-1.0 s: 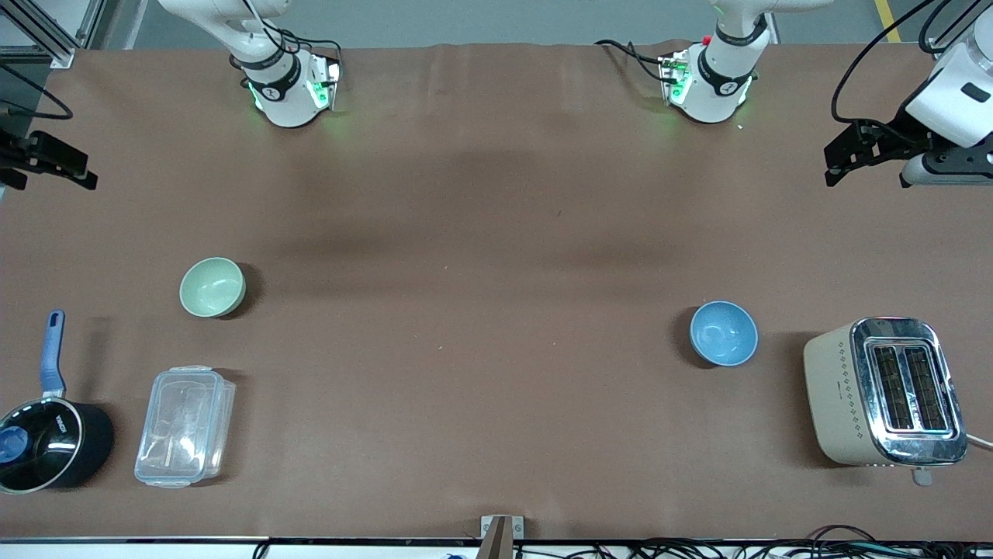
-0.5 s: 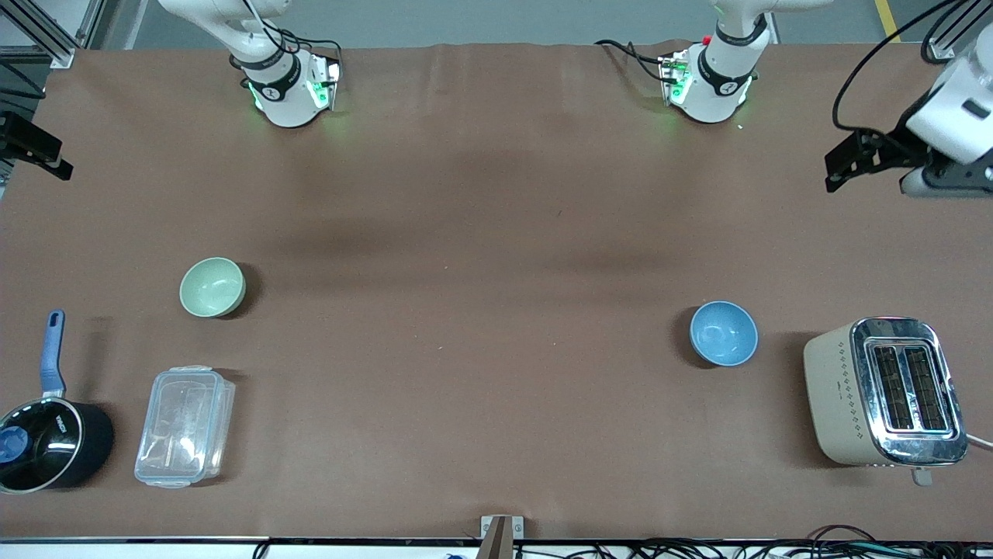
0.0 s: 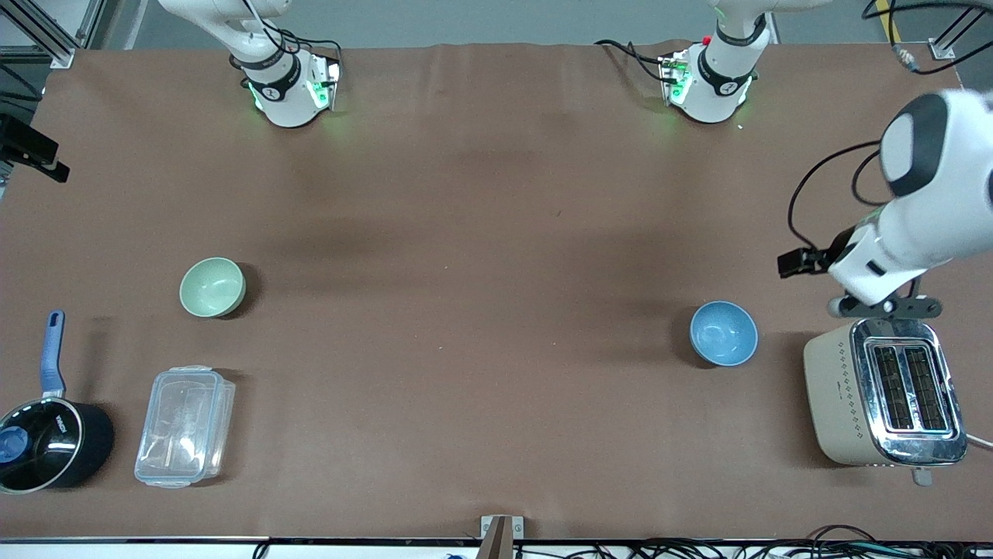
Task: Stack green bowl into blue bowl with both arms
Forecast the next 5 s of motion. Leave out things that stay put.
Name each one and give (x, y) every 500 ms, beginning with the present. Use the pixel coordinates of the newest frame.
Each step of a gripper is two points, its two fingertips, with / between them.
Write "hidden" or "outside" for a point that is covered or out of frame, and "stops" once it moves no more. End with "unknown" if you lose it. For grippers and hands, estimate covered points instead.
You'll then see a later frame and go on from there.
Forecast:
green bowl: (213, 287) (213, 287) (213, 287) (213, 287) (213, 287) (213, 287) (211, 287) (206, 288) (222, 285) (311, 271) (405, 263)
blue bowl: (723, 334) (723, 334) (722, 334) (709, 334) (642, 330) (548, 302) (475, 281) (470, 280) stops
robot's left gripper: (785, 271)/(839, 272) (759, 316)/(805, 315) (739, 334)/(771, 333) (744, 337)/(746, 337) (664, 328)/(666, 328) (547, 285)/(549, 285) (495, 271)/(497, 271) (477, 284)/(498, 278) (583, 321)/(630, 308) (742, 296)/(801, 286) (814, 239)/(883, 235)
robot's right gripper: outside/(66, 177) (3, 184)/(72, 185) (22, 201)/(84, 204) (63, 233)/(109, 235) (124, 262)/(161, 263) (165, 279)/(195, 278) (185, 284)/(200, 284) (191, 289)/(192, 289) (186, 283)/(188, 283) (288, 264)/(290, 264) (387, 253)/(388, 253)

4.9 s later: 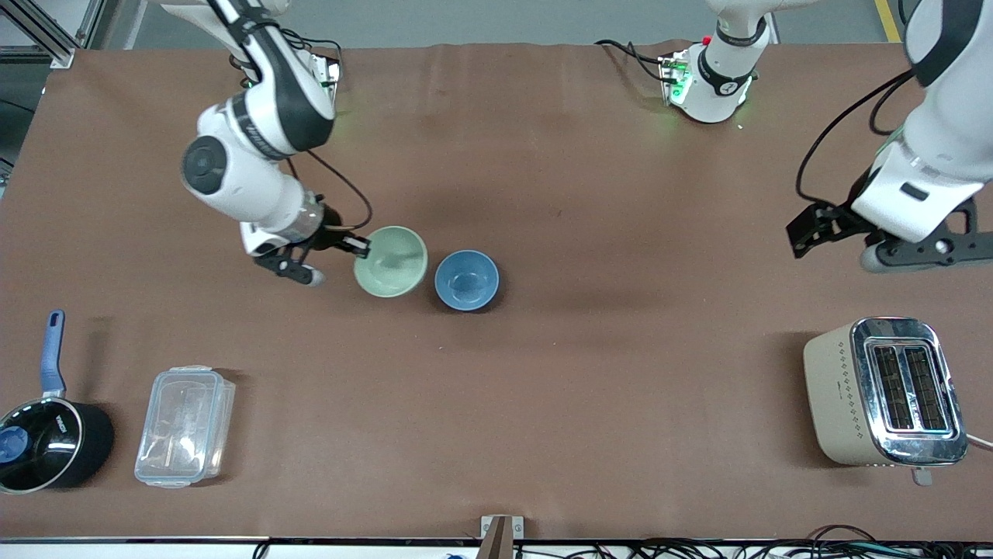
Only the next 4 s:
green bowl: (389, 261) (435, 268) (448, 276) (459, 280) stops
robot's left gripper: (796, 253)/(863, 248) (849, 211)/(919, 209) (837, 201)/(906, 200) (836, 201)/(905, 200) (838, 201)/(908, 200) stops
robot's right gripper: (362, 253)/(363, 253) (411, 260)/(412, 260) (426, 270)/(427, 271) (434, 271)/(436, 271) (437, 267)/(440, 268) (421, 266)/(439, 272) (311, 275)/(354, 289) (165, 254)/(220, 268) (57, 205)/(119, 212)

